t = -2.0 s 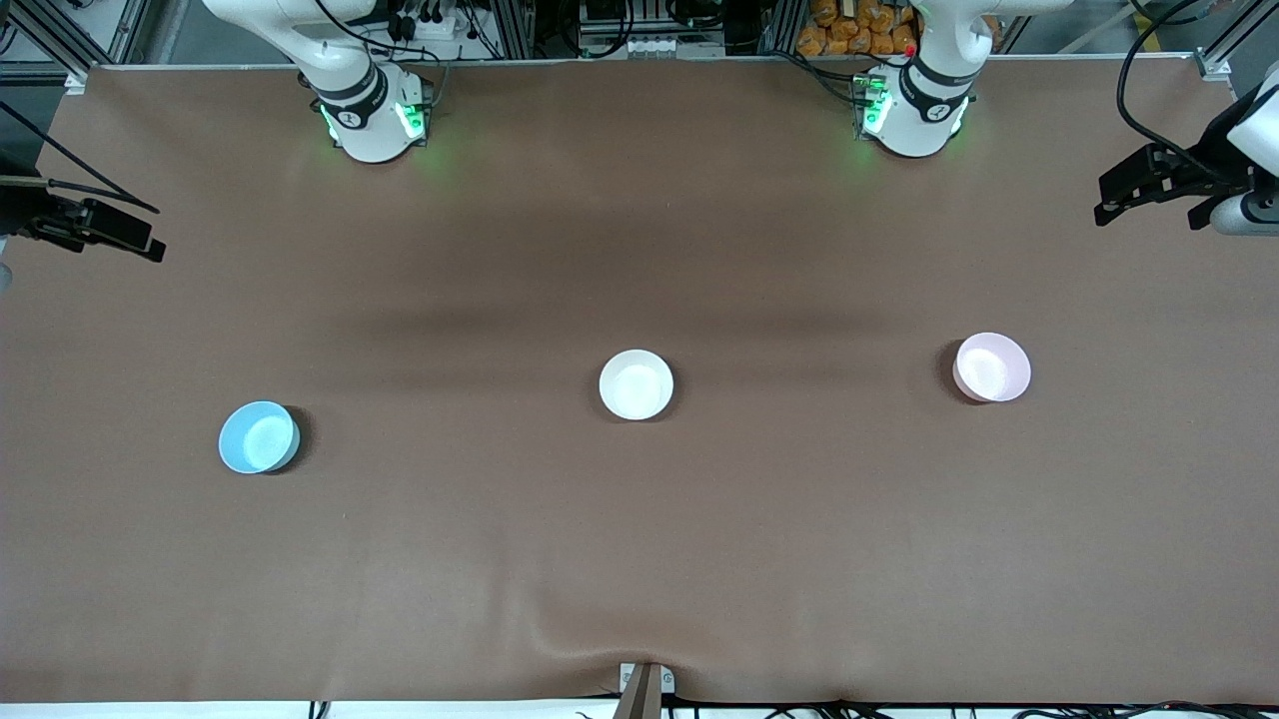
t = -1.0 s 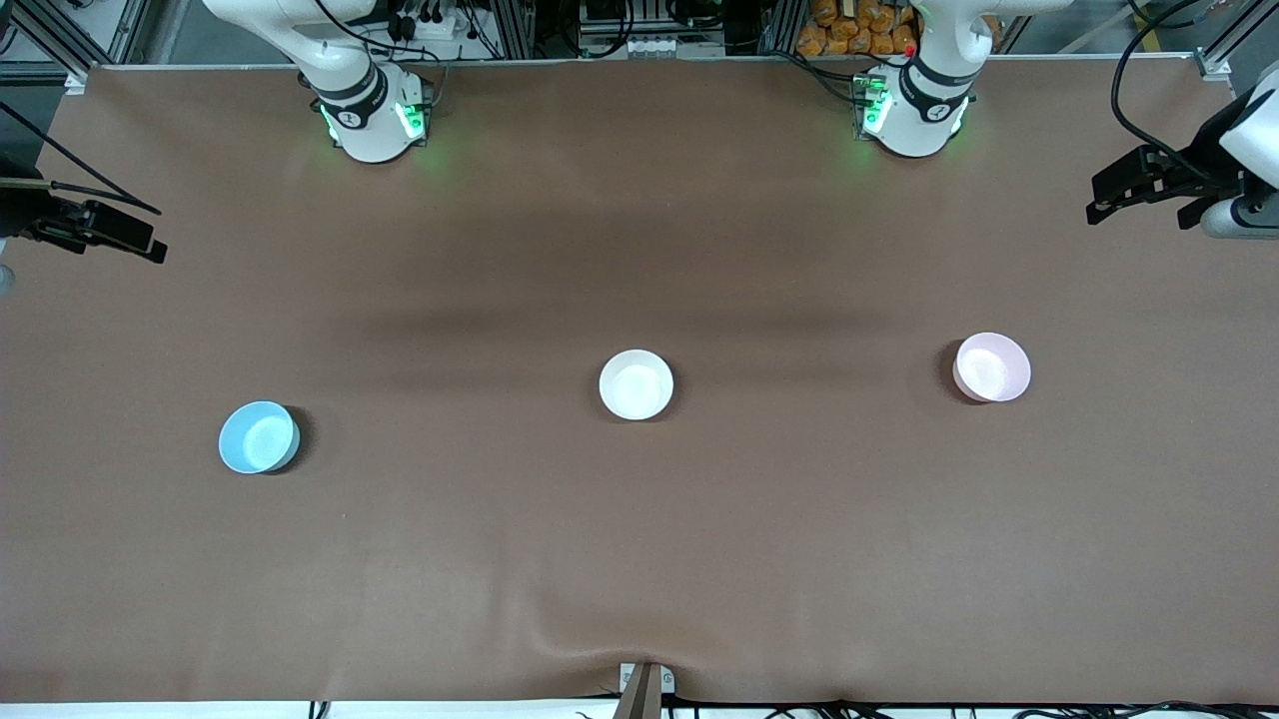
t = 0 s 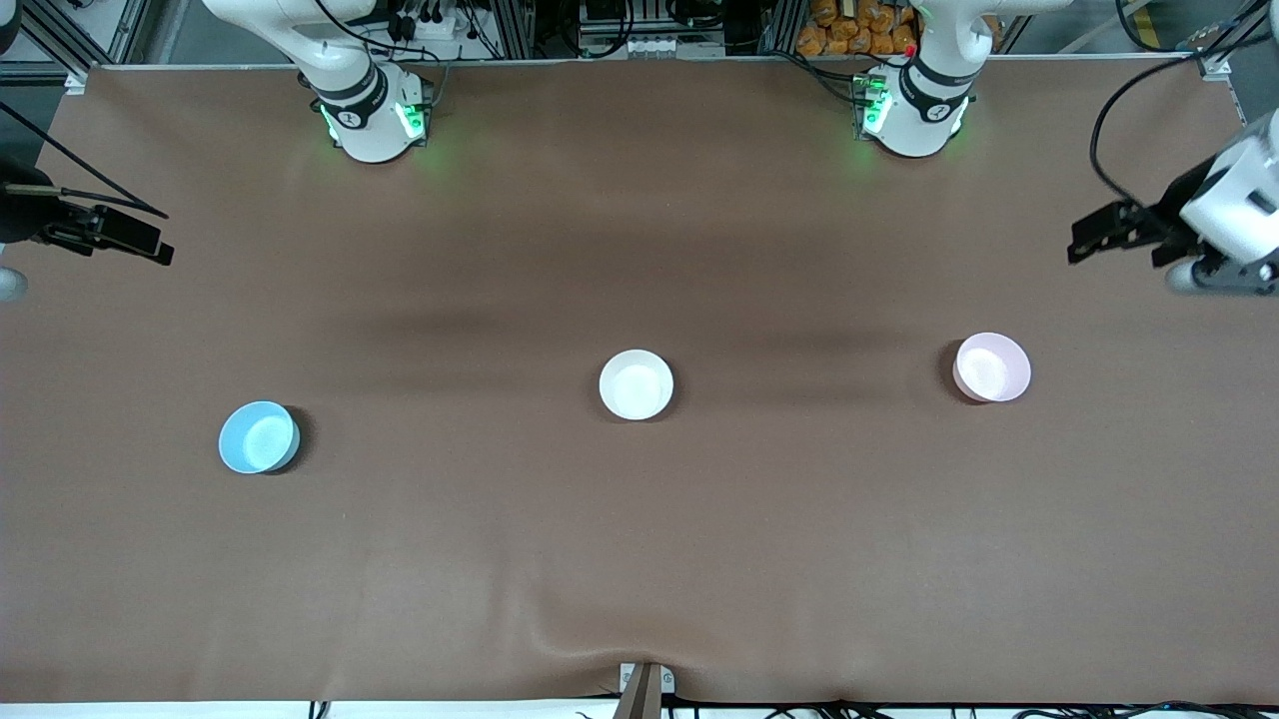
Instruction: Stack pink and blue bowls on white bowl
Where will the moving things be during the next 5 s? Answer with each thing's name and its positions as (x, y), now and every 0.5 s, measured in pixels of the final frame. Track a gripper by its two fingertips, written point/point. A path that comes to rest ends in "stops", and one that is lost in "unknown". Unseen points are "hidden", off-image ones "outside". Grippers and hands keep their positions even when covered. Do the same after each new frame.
pink bowl: (991, 367) (991, 367) (991, 367) (991, 367) (991, 367) (991, 368) (987, 373) (947, 378) (824, 369) (700, 359) (641, 366)
robot's left gripper: (1073, 258)/(1150, 261) (1047, 311)/(1114, 314) (1024, 341)/(1085, 345) (1029, 374)/(1084, 381) (1012, 377)/(1058, 384) (1014, 375)/(1039, 378) (1027, 379)/(1028, 379) (1000, 388)/(1002, 388) (869, 377)/(870, 377) (725, 346)/(726, 346) (664, 358)/(665, 358)
robot's right gripper: (97, 249)/(169, 257) (98, 260)/(170, 268) (112, 269)/(182, 277) (121, 275)/(190, 284) (137, 283)/(204, 292) (159, 290)/(222, 300) (156, 298)/(218, 308) (170, 305)/(230, 314) (186, 326)/(245, 335) (191, 362)/(244, 373) (207, 402)/(257, 411)

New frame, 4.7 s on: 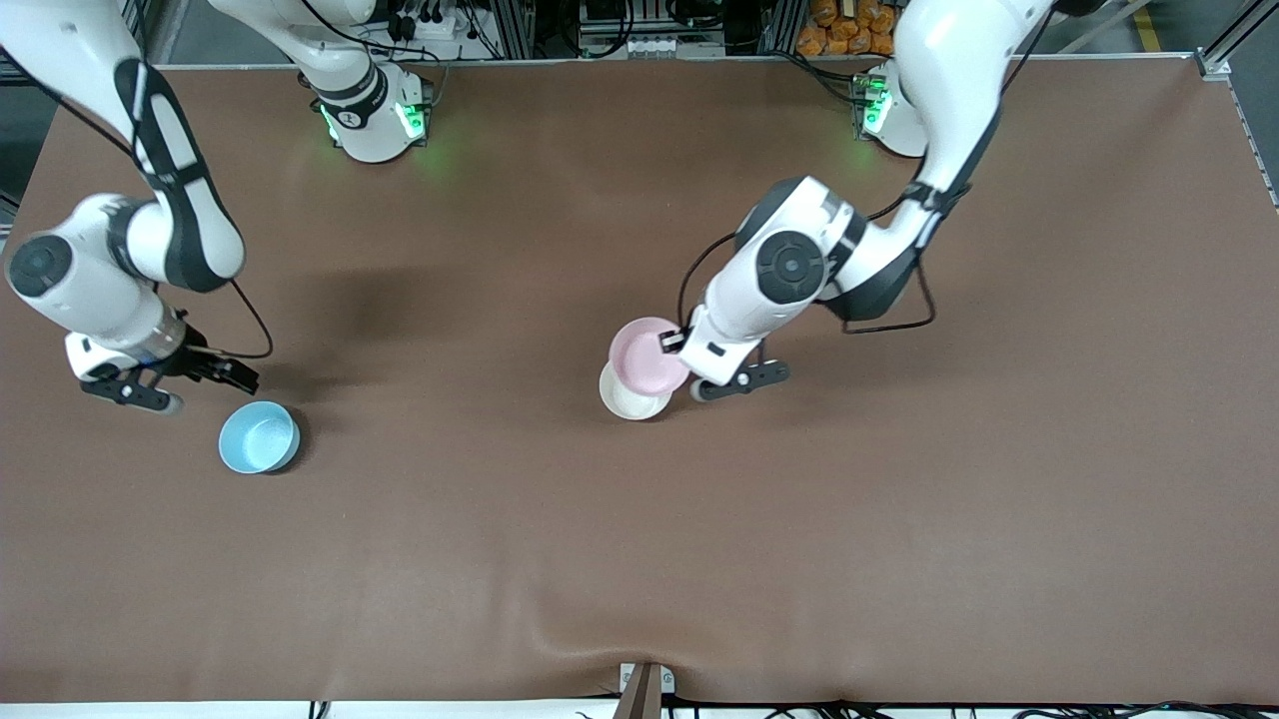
pink bowl: (647, 355) (636, 373) stops
blue bowl: (258, 437) (258, 437) (262, 433) (268, 427) (278, 426) (300, 426) (367, 418) (432, 412) (450, 411) (522, 389) (589, 378)
robot's left gripper: (688, 346)/(689, 346) (668, 365)/(669, 364) (669, 368)/(670, 368) (666, 371)/(667, 371) (665, 373)/(667, 373) (656, 378)/(678, 373) (655, 375)/(708, 362) (730, 360)/(792, 345) (869, 329)/(944, 324) (1003, 284)/(1088, 290) (1031, 243)/(1118, 246)
robot's right gripper: (199, 377)/(249, 389) (209, 409)/(260, 417) (215, 416)/(260, 423) (238, 422)/(245, 423) (238, 427)/(240, 428) (264, 421)/(266, 421) (323, 414)/(324, 415) (410, 403)/(412, 404) (423, 404)/(424, 404) (493, 387)/(494, 387) (562, 375)/(564, 376)

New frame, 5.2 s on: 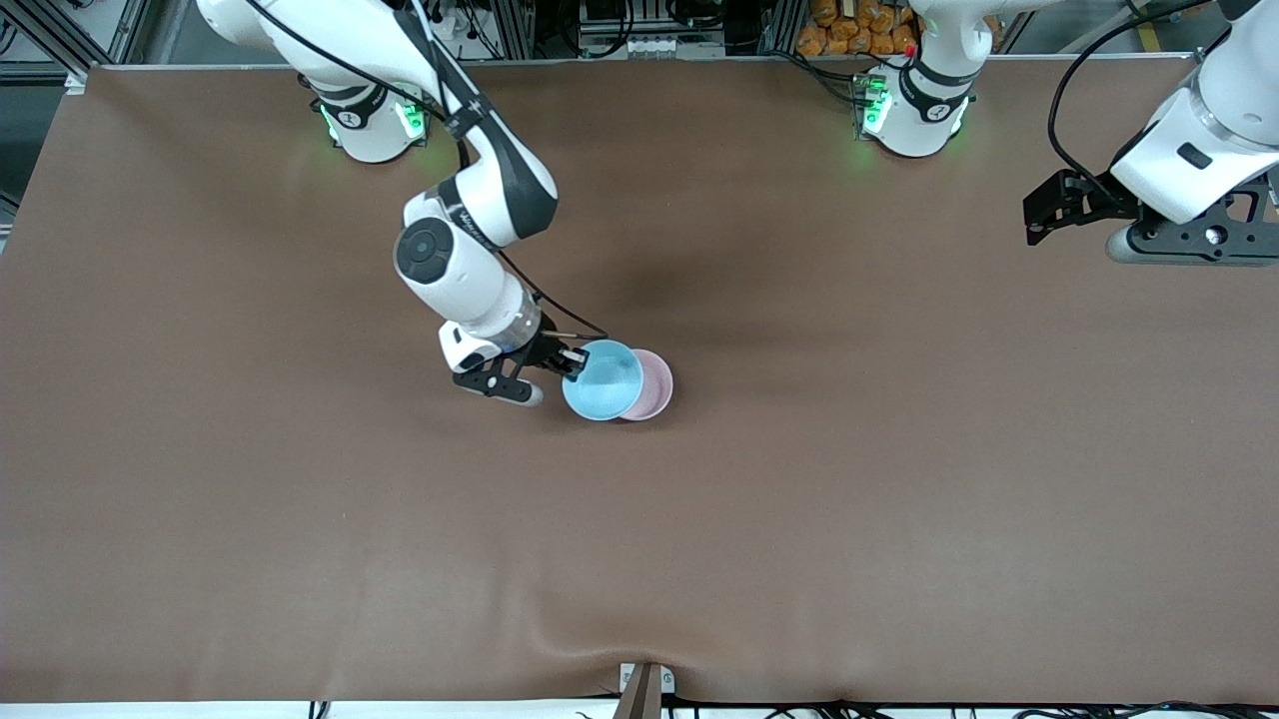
blue bowl: (602, 379) (626, 374) (635, 375) stops
robot's left gripper: (1033, 238)/(1119, 241) (1029, 237)/(1114, 239) (1025, 237)/(1110, 240) (1028, 238)/(1112, 241) (1031, 238)/(1115, 241) (1033, 236)/(1118, 239) (1047, 237)/(1132, 238) (1068, 240)/(1150, 239) (1081, 243)/(1162, 239) stops
robot's right gripper: (573, 375)/(575, 375) (598, 369)/(600, 370) (607, 369)/(608, 370) (601, 375)/(602, 376) (588, 373)/(612, 379) (551, 385)/(598, 400) (425, 394)/(476, 405) (274, 367)/(326, 369) (124, 287)/(192, 283) (122, 252)/(193, 258) (112, 249)/(184, 256)

